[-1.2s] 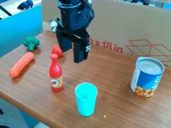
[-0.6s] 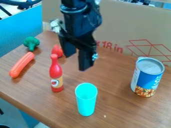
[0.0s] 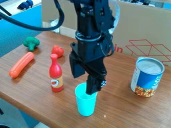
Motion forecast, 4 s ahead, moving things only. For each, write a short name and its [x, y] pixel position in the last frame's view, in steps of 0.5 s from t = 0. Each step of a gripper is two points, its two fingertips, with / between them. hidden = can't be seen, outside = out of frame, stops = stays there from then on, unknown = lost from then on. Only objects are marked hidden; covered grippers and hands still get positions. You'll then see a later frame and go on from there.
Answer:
turquoise plastic cup: [86, 99] [86, 99] [86, 99] [86, 99] [89, 98] [95, 95] [132, 110] [135, 117] [138, 124]
black robot gripper: [79, 76]/[91, 93] [80, 85]/[92, 103] [82, 91]/[92, 106] [84, 96]/[91, 109] [89, 100]/[95, 109] [98, 101]/[105, 108] [134, 119]/[143, 126] outside outside

